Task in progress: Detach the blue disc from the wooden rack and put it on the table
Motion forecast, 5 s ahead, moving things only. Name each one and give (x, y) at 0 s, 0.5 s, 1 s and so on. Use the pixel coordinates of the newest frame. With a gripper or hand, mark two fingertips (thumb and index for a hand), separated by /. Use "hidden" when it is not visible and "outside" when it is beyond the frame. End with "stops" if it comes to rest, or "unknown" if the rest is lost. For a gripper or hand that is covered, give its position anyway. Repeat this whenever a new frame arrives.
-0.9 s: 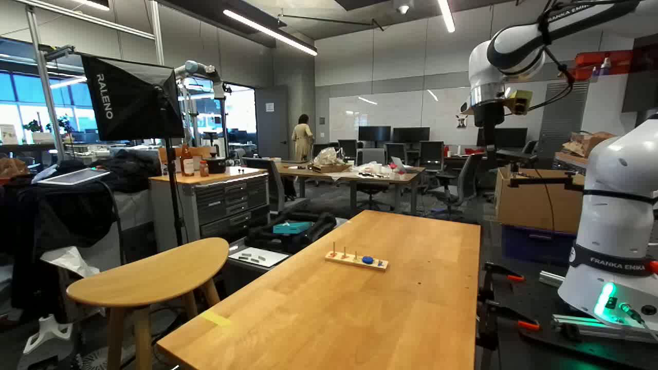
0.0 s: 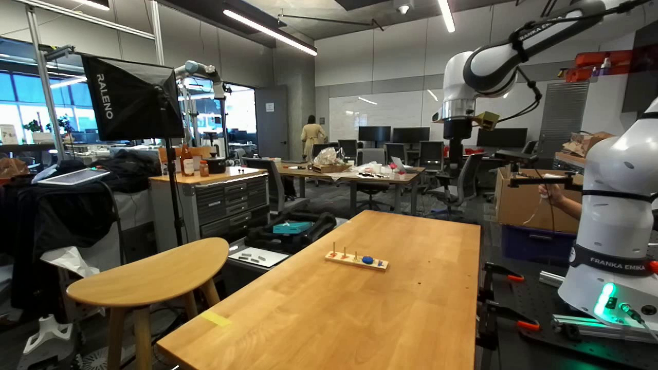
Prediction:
blue disc: (368, 260) (368, 260) (368, 260) (368, 260) (368, 260) (367, 259) (365, 253) (363, 243) (363, 234) (371, 241) (379, 247)
human hand: (546, 185)/(539, 188) (517, 191)/(509, 195) (508, 201)/(501, 207) (503, 205)/(496, 209) (499, 207)/(492, 211) (500, 205)/(493, 210) (504, 204)/(497, 208) (511, 203)/(505, 207) (519, 200)/(513, 204) (530, 185)/(524, 189) (542, 169)/(535, 173)
gripper: (456, 176)/(454, 177) (410, 202)/(406, 209) (388, 225)/(380, 233) (382, 241)/(374, 250) (377, 249)/(370, 259) (371, 255)/(365, 264) (366, 258)/(363, 263) (364, 254)/(360, 259) (365, 232)/(361, 236) (380, 235)/(375, 239) (385, 242)/(378, 249)

